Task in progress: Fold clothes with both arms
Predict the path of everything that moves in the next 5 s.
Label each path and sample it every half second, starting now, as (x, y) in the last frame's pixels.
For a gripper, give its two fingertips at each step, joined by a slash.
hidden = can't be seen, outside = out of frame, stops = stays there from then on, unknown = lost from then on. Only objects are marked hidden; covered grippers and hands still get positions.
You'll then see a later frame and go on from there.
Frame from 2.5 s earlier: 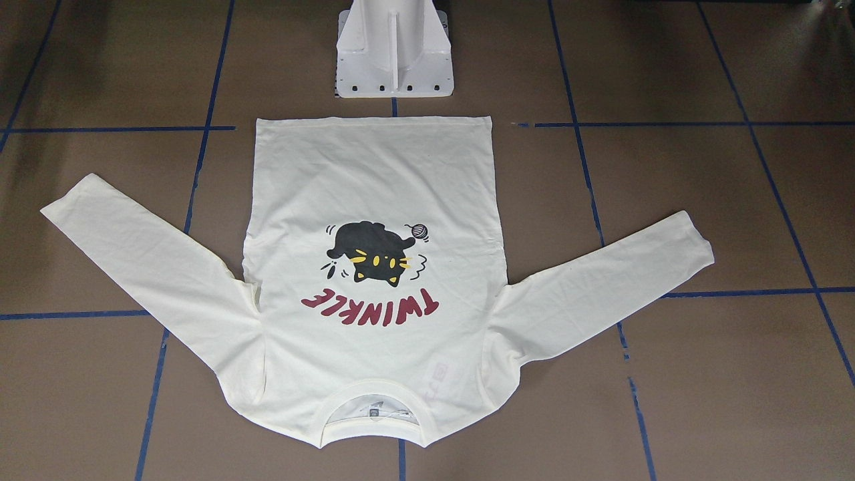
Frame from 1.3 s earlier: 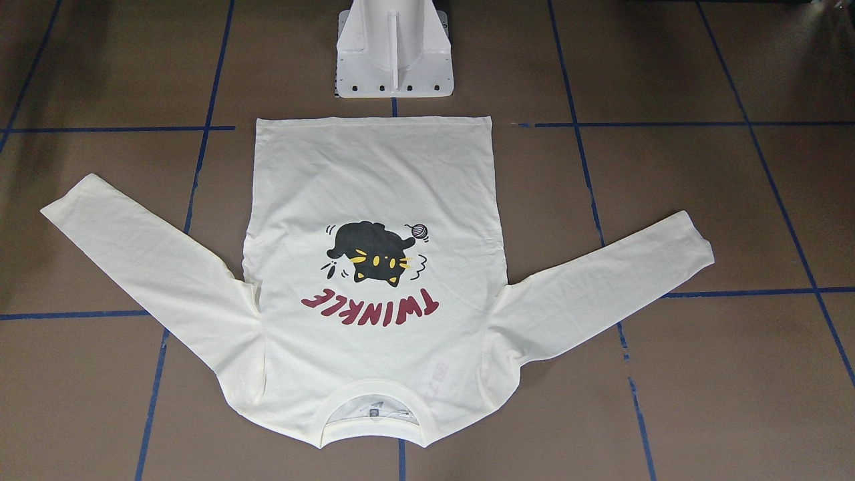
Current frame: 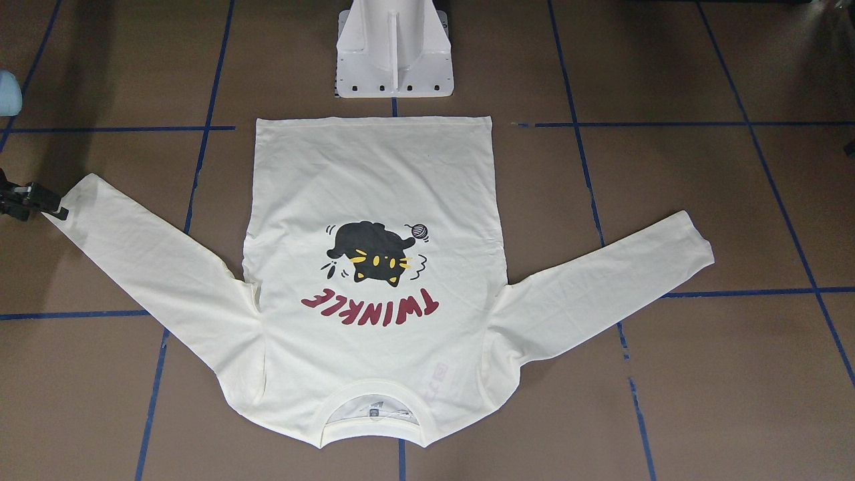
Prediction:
white long-sleeve shirt: (374, 278) (375, 278) (376, 278) (389, 280) (398, 281) (403, 283) stops
robot's left gripper: outside/(850, 156) outside/(850, 157) outside/(848, 156) outside/(845, 156) outside/(846, 164) outside/(845, 165) outside/(823, 161) (819, 202)/(776, 185) (740, 235)/(699, 233) (715, 258)/(681, 258) (721, 256)/(689, 254)
robot's right gripper: (65, 218)/(28, 219) (61, 216)/(45, 216) (68, 208)/(68, 208) (186, 232)/(185, 232) (394, 263)/(394, 263) (500, 255)/(500, 255) (536, 249)/(529, 250) (548, 234)/(500, 240) (381, 244)/(330, 243) (275, 244)/(225, 243) (270, 245)/(220, 243)

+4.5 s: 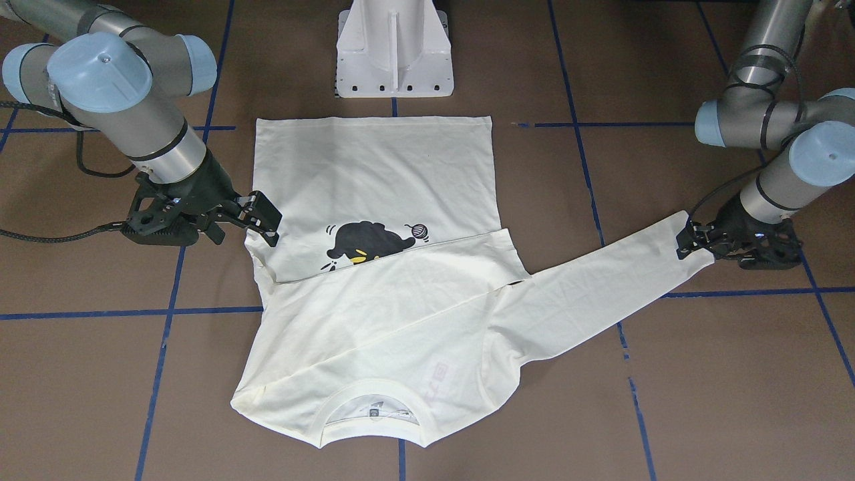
white long-sleeve shirt: (409, 285) (407, 285) (406, 285) (405, 285) (390, 285) (380, 284) stops
robot's left gripper: (715, 258)/(681, 258) (721, 256)/(689, 255) (711, 256)/(696, 255) (672, 233)/(671, 232) (490, 213)/(489, 213) (317, 260)/(315, 260) (258, 260)/(257, 260) (247, 249)/(230, 247) (341, 247)/(294, 243) (475, 218)/(435, 210) (509, 219)/(476, 213)
robot's right gripper: (275, 244)/(225, 243) (270, 245)/(220, 243) (270, 245)/(220, 243) (267, 242)/(217, 241) (177, 239)/(126, 234) (14, 236)/outside outside outside (132, 215)/(86, 216) (259, 170)/(224, 167) (285, 137)/(253, 128)

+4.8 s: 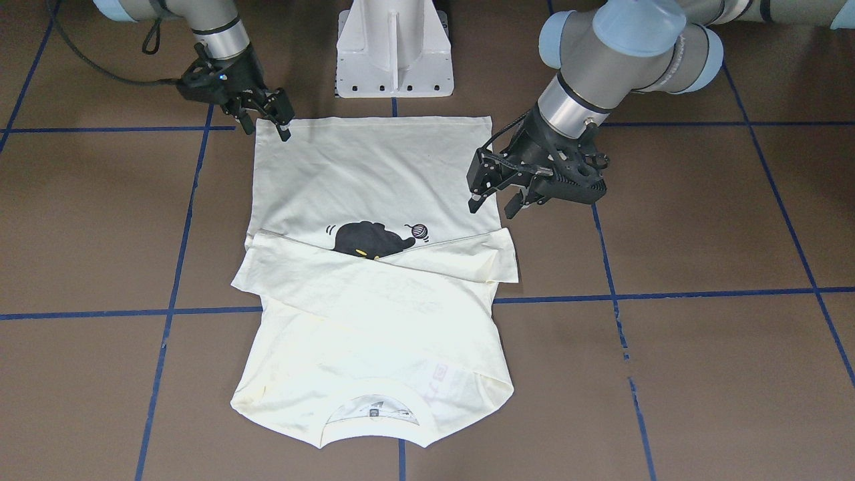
robot's left gripper: (503, 217)/(470, 211) (511, 220)/(477, 215) (510, 219)/(476, 214) (509, 218)/(475, 213) (510, 218)/(476, 214) (514, 220)/(479, 216) (518, 176)/(483, 175) (517, 133)/(485, 137) (503, 120)/(477, 125) (495, 117)/(473, 121) (495, 120)/(474, 124)
robot's right gripper: (286, 144)/(253, 138) (278, 138)/(250, 127) (273, 133)/(249, 123) (269, 132)/(249, 123) (268, 130)/(254, 124) (264, 125)/(263, 125) stops

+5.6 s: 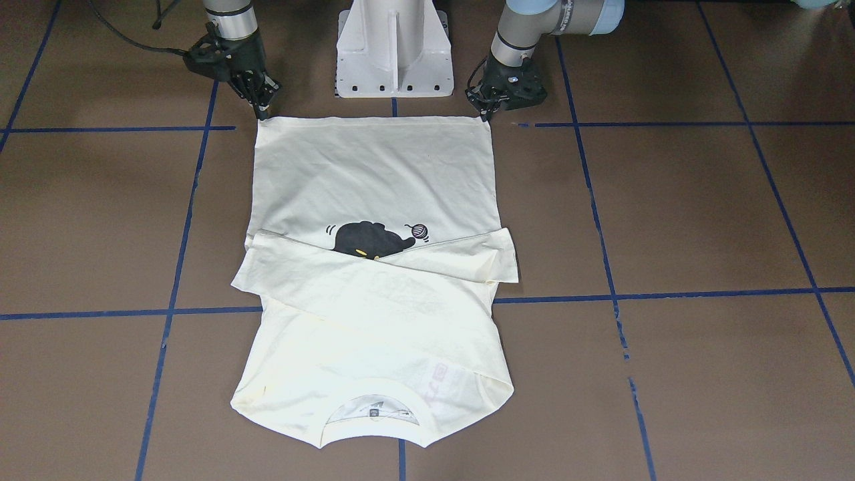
white long-sleeve shirt: (375, 282) (375, 284) (374, 286) (373, 288) (372, 298) (372, 308) (371, 318) stops
robot's left gripper: (484, 122)/(483, 122) (485, 100)/(485, 100) (485, 96)/(485, 96) (492, 192)/(491, 192) (526, 280)/(526, 280) (524, 336)/(524, 336) (524, 350)/(523, 350) (521, 346)/(508, 349) (526, 331)/(498, 332) (528, 326)/(500, 327) (530, 322)/(502, 322)
robot's right gripper: (264, 122)/(264, 122) (259, 97)/(258, 97) (261, 97)/(260, 97) (259, 180)/(259, 179) (226, 298)/(226, 298) (226, 358)/(226, 358) (219, 375)/(219, 375) (239, 354)/(215, 345) (254, 253)/(215, 236) (265, 247)/(233, 230) (253, 257)/(227, 242)

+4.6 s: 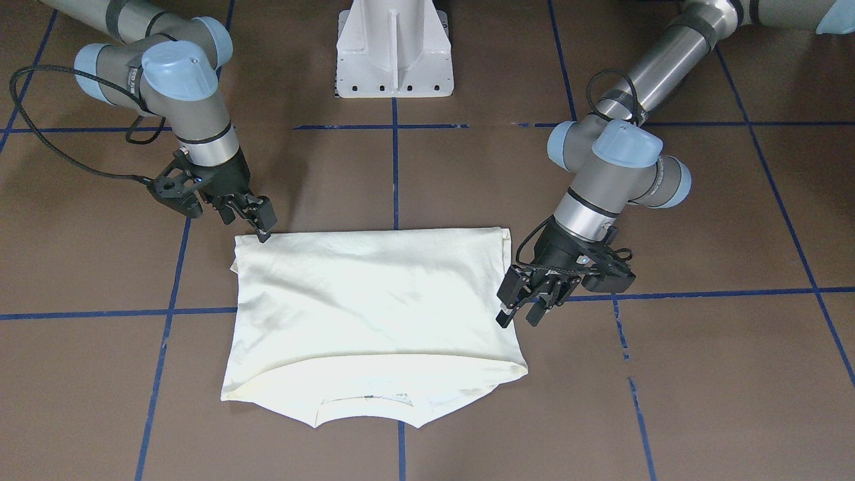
white long-sleeve shirt: (373, 322) (373, 322) (349, 281) (323, 235) (317, 214) (314, 195) (311, 183) (311, 183) (314, 184) (324, 194) (342, 222)
robot's left gripper: (529, 325)/(501, 326) (531, 322)/(503, 322) (531, 322)/(503, 322) (528, 322)/(500, 322) (494, 288)/(470, 289) (467, 223)/(442, 230) (458, 206)/(436, 214) (446, 206)/(433, 211) (444, 207)/(443, 207) (477, 241)/(476, 241) (467, 345)/(467, 345)
robot's right gripper: (262, 253)/(232, 237) (251, 255)/(229, 243) (242, 239)/(241, 239) (260, 112)/(259, 112) (282, 49)/(273, 48) (261, 100)/(226, 93) (237, 135)/(202, 124) (235, 139)/(200, 128) (233, 143)/(197, 131) (234, 144)/(199, 133) (257, 152)/(221, 142)

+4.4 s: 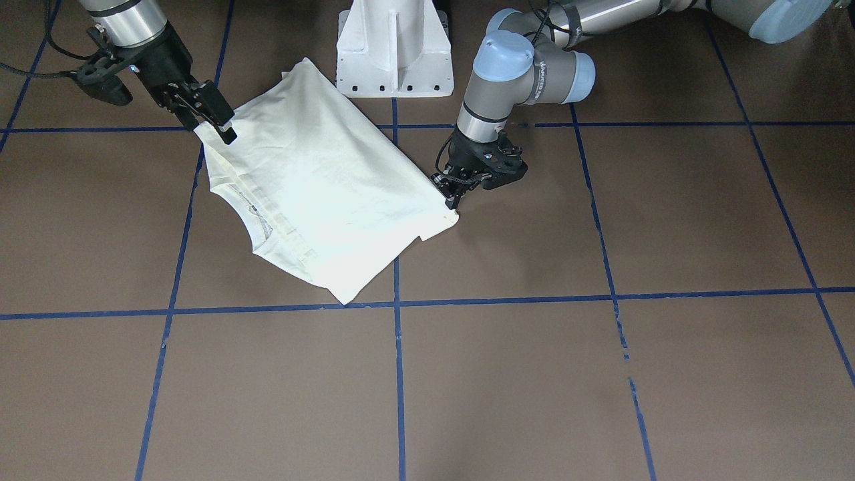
white long-sleeve shirt: (318, 186) (337, 213) (355, 241) (374, 269) stops
robot's left gripper: (463, 223)/(462, 223) (476, 313)/(476, 314) (457, 365)/(452, 366) (483, 288)/(449, 290) (489, 275)/(455, 275) (490, 275)/(455, 276) (489, 275)/(455, 276) (489, 275)/(454, 276) (487, 272)/(453, 273) (477, 209)/(450, 213) (461, 158)/(437, 165)
robot's right gripper: (232, 144)/(197, 132) (247, 149)/(212, 138) (293, 163)/(256, 153) (336, 175)/(300, 164) (342, 178)/(310, 167) (340, 175)/(311, 164) (334, 175)/(311, 166) (327, 173)/(316, 169) (323, 169)/(321, 168) (324, 160)/(321, 159) (323, 159)/(321, 158)

